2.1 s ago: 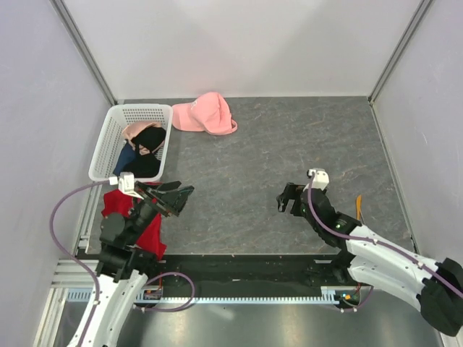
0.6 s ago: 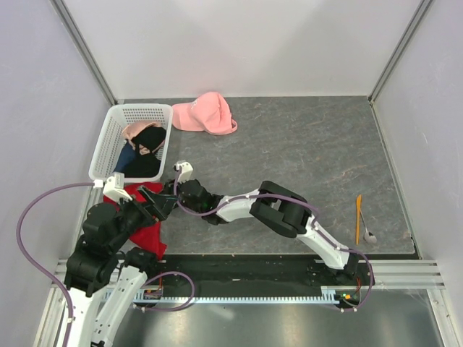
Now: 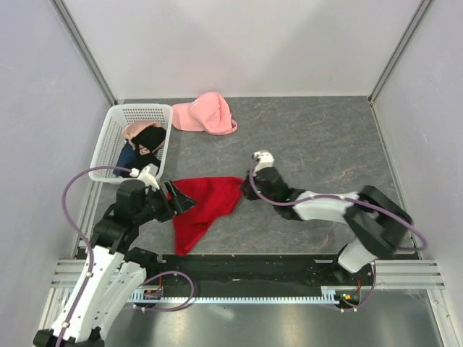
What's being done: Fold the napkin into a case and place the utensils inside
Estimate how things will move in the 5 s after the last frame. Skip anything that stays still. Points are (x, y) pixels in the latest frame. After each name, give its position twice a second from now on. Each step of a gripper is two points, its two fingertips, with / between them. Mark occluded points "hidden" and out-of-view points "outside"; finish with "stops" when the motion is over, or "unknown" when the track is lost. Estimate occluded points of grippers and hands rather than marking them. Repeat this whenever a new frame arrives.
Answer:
red cloth napkin: (202, 207) (221, 207) (223, 207) (223, 206) (225, 199) (230, 181) (238, 185) (243, 199) (242, 205) stops
robot's left gripper: (182, 207)/(195, 201) (204, 218)/(219, 215) (205, 215)/(218, 212) (208, 214)/(216, 212) (218, 195)/(218, 195) (203, 124)/(203, 124) (206, 133)/(206, 133) (215, 176)/(215, 176) (207, 190)/(207, 190) stops
robot's right gripper: (239, 187)/(240, 187) (252, 196)/(268, 191) (251, 206)/(264, 201) (250, 207)/(262, 204) (246, 196)/(246, 196) (245, 143)/(245, 143) (253, 155)/(253, 155) (257, 175)/(268, 171) (247, 218)/(252, 215) (237, 222)/(244, 218) (241, 219)/(242, 219)

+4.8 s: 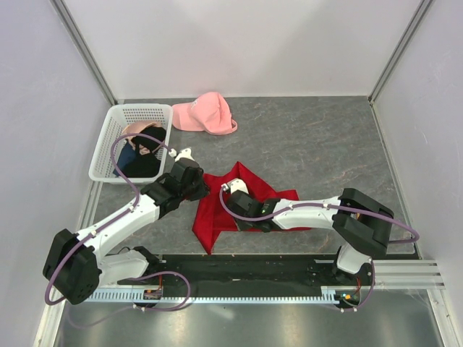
red cloth napkin: (242, 207) (242, 206) (237, 180) (230, 180) (244, 195) (251, 184) (250, 178) (250, 177) (249, 177) (245, 177) (244, 176)
robot's left gripper: (209, 189)/(209, 189) (206, 187)/(206, 187) (195, 142)/(195, 142) (135, 161)/(135, 161) (196, 128)/(196, 128) (196, 143)/(196, 143) (187, 132)/(201, 126) (196, 187)/(212, 183) (211, 216)/(223, 213) (203, 225)/(216, 221) (200, 226)/(213, 221)
robot's right gripper: (238, 222)/(243, 219) (247, 212)/(247, 212) (270, 155)/(270, 155) (322, 161)/(322, 161) (304, 120)/(304, 120) (284, 117)/(284, 117) (274, 104)/(294, 103) (304, 160)/(327, 165) (309, 190)/(329, 199) (290, 195)/(308, 200) (294, 185)/(312, 192)

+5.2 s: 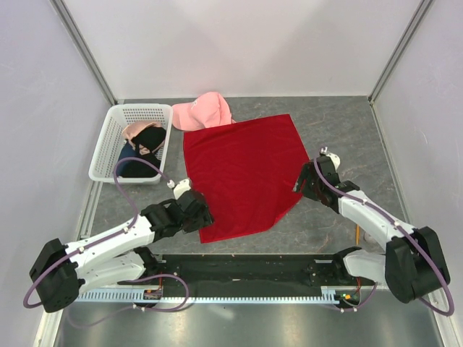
red cloth napkin: (245, 176) (245, 176) (245, 176) (245, 176) (245, 176) (245, 176) (245, 176) (245, 176) (247, 177) (256, 182) (264, 186)
robot's left gripper: (200, 224)/(213, 219) (198, 225)/(211, 221) (198, 225)/(211, 221) (199, 224)/(211, 219) (197, 228)/(211, 224) (197, 232)/(211, 228) (199, 236)/(207, 233) (198, 240)/(207, 238) (200, 241)/(208, 239) (204, 232)/(204, 232) (188, 179)/(188, 179)
robot's right gripper: (296, 187)/(311, 193) (280, 175)/(289, 177) (278, 174)/(284, 175) (280, 176)/(285, 177) (284, 174)/(286, 174) (291, 174)/(291, 174) (296, 178)/(296, 178) (296, 179)/(296, 179) (298, 180)/(298, 180) (301, 176)/(301, 176) (348, 156)/(348, 156)

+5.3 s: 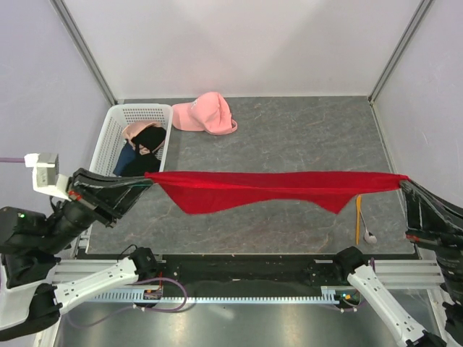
red cloth napkin: (269, 189) (263, 214) (251, 198) (248, 194) (248, 199) (248, 205) (248, 204) (250, 193) (250, 195) (250, 197) (252, 199)
robot's left gripper: (154, 177)/(154, 177) (197, 133)/(197, 133) (193, 142)/(193, 142) (193, 150)/(193, 150) (185, 173)/(185, 173) (183, 197)/(183, 197) (190, 212)/(190, 212) (191, 199)/(191, 199) (188, 197)/(188, 197) (190, 219)/(190, 219) (190, 219)/(190, 219)
robot's right gripper: (406, 174)/(406, 174) (351, 129)/(351, 129) (308, 136)/(308, 136) (300, 140)/(300, 140) (307, 163)/(307, 163) (310, 185)/(310, 185) (303, 207)/(303, 207) (306, 192)/(306, 192) (313, 191)/(313, 191) (315, 207)/(315, 207) (319, 208)/(319, 208)

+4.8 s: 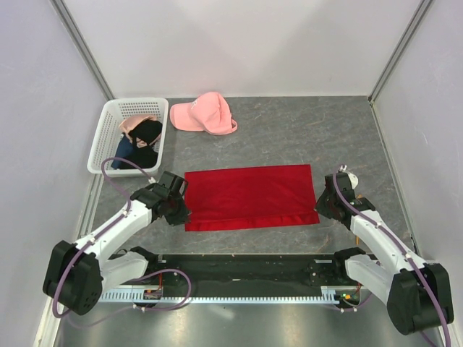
robot's left gripper: (189, 220)/(189, 220) (191, 220)/(191, 220) (191, 231)/(191, 231) (192, 223)/(192, 223) (190, 216)/(190, 216) (187, 218)/(187, 218) (182, 210)/(192, 204) (190, 215)/(192, 214) (191, 193)/(193, 192) (189, 176)/(189, 176) (188, 174)/(188, 174)
robot's right gripper: (317, 208)/(317, 208) (319, 209)/(319, 209) (318, 218)/(318, 218) (317, 211)/(317, 211) (318, 211)/(318, 211) (315, 211)/(315, 211) (309, 195)/(322, 202) (311, 209)/(313, 210) (309, 191)/(318, 195) (307, 168)/(308, 168) (305, 161)/(306, 161)

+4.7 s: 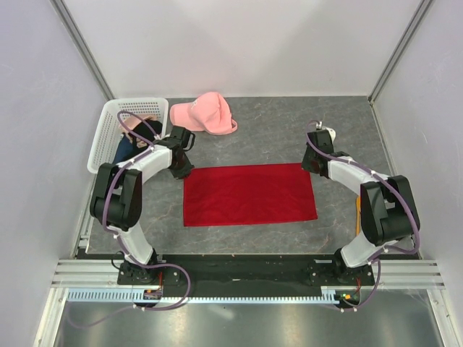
robot's left gripper: (187, 176)/(187, 176) (187, 171)/(187, 171) (189, 168)/(189, 167) (212, 171)/(216, 169) (232, 179)/(239, 178) (235, 183)/(242, 182) (239, 183)/(245, 182) (251, 184)/(256, 183) (261, 193)/(265, 192) (234, 188)/(237, 186) (217, 200)/(220, 198)
robot's right gripper: (306, 166)/(307, 166) (304, 161)/(305, 161) (302, 157)/(311, 159) (302, 176)/(320, 178) (299, 183)/(314, 184) (305, 182)/(309, 183) (307, 184)/(307, 184) (314, 182)/(314, 182) (297, 169)/(297, 169) (284, 174)/(284, 174) (263, 173)/(263, 173)

